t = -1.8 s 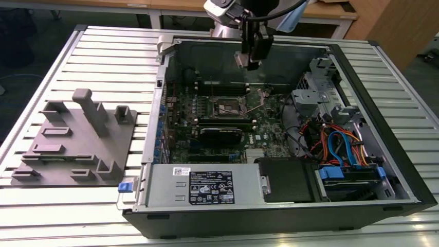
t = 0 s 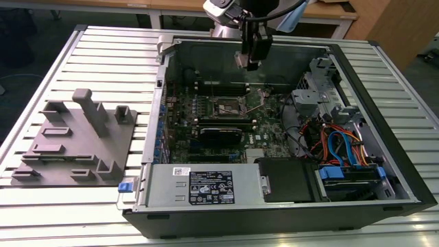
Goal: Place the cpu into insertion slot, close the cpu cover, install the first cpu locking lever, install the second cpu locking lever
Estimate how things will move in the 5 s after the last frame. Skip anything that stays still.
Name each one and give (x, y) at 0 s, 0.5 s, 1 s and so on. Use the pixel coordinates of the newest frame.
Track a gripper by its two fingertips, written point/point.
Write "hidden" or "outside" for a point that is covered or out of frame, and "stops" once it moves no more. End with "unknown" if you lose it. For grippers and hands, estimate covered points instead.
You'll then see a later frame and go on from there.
silver CPU chip: (247, 59) (246, 62) (246, 64) (246, 65) (246, 65) (246, 66) (245, 69) (244, 71) (242, 73) stops
gripper: (250, 75)/(245, 62) (249, 77)/(245, 64) (248, 80)/(245, 66) (248, 80)/(245, 67) (248, 80)/(245, 67) (248, 81)/(245, 67) (247, 84)/(244, 70) (245, 85)/(242, 72) (243, 87)/(239, 73) stops

